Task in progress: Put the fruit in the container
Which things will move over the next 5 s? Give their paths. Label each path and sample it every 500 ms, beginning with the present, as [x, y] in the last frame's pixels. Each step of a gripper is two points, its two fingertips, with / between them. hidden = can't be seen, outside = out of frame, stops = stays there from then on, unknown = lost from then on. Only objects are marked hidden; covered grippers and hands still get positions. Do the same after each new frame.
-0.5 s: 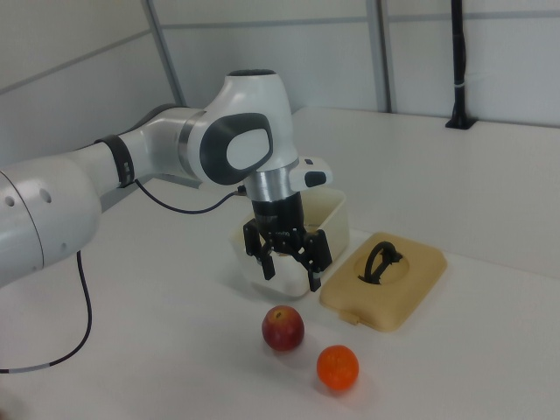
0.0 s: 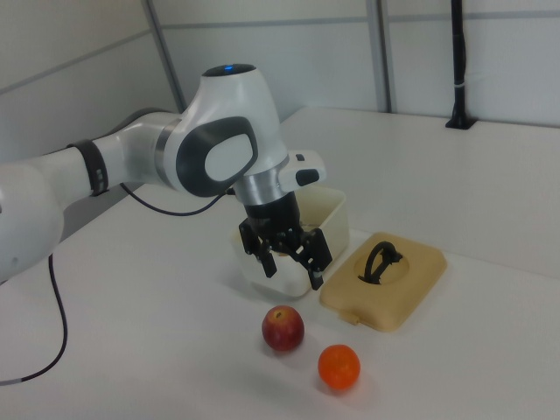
orange: [339, 367] [339, 367] [339, 367] [344, 371] [331, 319] [314, 253] [302, 231] [294, 243] [291, 249] stops
gripper: [318, 285]/[275, 274] [337, 323]/[295, 311] [360, 357]/[319, 344] [365, 377]/[328, 368] [367, 328]/[333, 319] [339, 241]/[307, 232] [318, 227]/[289, 218] [309, 233]/[273, 222] [298, 302]/[260, 293] [301, 325]/[262, 319] [296, 330]/[263, 325]

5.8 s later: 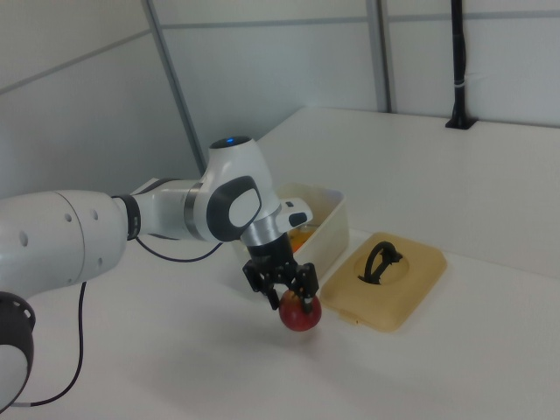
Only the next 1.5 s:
red apple: [300, 310] [287, 290] [274, 271] [261, 251]
gripper: [308, 311]/[279, 307] [307, 250]/[278, 245] [297, 219]/[270, 212] [283, 243]/[247, 236]

